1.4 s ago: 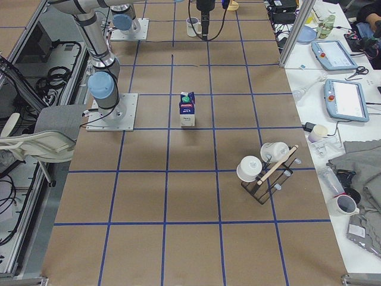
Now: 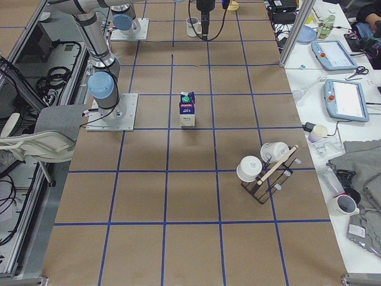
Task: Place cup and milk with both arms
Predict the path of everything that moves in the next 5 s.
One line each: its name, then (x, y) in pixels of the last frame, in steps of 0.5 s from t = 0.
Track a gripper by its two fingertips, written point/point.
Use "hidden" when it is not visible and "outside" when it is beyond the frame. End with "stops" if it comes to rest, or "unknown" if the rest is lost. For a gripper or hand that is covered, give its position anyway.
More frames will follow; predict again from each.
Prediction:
white mug: (193, 27) (193, 27) (193, 27) (193, 27) (193, 27) (193, 27) (193, 27) (193, 27) (193, 27) (193, 33) (192, 40)
robot's left gripper: outside outside outside outside outside outside/(199, 2) (194, 7)/(195, 14) (192, 14)/(193, 20) (192, 21)/(193, 24) (194, 23)/(194, 23) (196, 28)/(196, 28)
robot's right gripper: (205, 29)/(205, 40) (205, 30)/(205, 41) (205, 30)/(205, 41) (205, 30)/(204, 41) (205, 30)/(205, 41) (205, 30)/(205, 41) (205, 30)/(205, 41) (205, 31)/(205, 42) (206, 36)/(207, 48) stops

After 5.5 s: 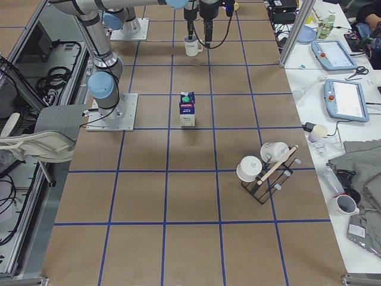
white mug: (192, 46) (187, 52) (185, 57) (185, 58) (185, 58) (185, 58) hidden hidden hidden (185, 58) (185, 58)
blue and white milk carton: (187, 110) (187, 110) (187, 110) (187, 110) (187, 110) (187, 110) (187, 110) (187, 110) (188, 105) (191, 96) (190, 85)
robot's left gripper: (190, 40)/(190, 40) (184, 47)/(184, 48) (182, 49)/(183, 50) (189, 38)/(190, 44) (201, 11)/(201, 18) outside stops
robot's right gripper: (207, 35)/(208, 47) (207, 36)/(207, 48) (207, 37)/(207, 49) (205, 48)/(207, 60) (198, 70)/(198, 84) (190, 85)/(189, 100) (186, 94)/(185, 108) (186, 99)/(185, 108) (187, 100)/(187, 107) (190, 89)/(190, 95) (189, 71)/(190, 77)

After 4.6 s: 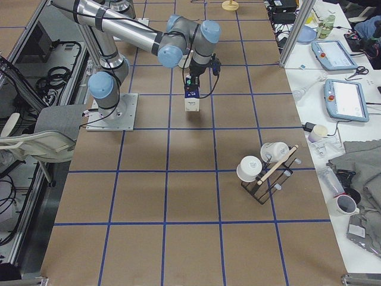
blue and white milk carton: (192, 94) (190, 83) (188, 71) (186, 61) stops
robot's right gripper: (190, 85)/(190, 91) (189, 67)/(189, 73) (186, 56)/(186, 61) (185, 52)/(185, 57) (183, 52)/(183, 57) (185, 47)/(185, 57) (196, 31)/(196, 41) (202, 21)/(204, 32) (205, 27)/(205, 38) (203, 29)/(204, 41) (204, 31)/(205, 42)

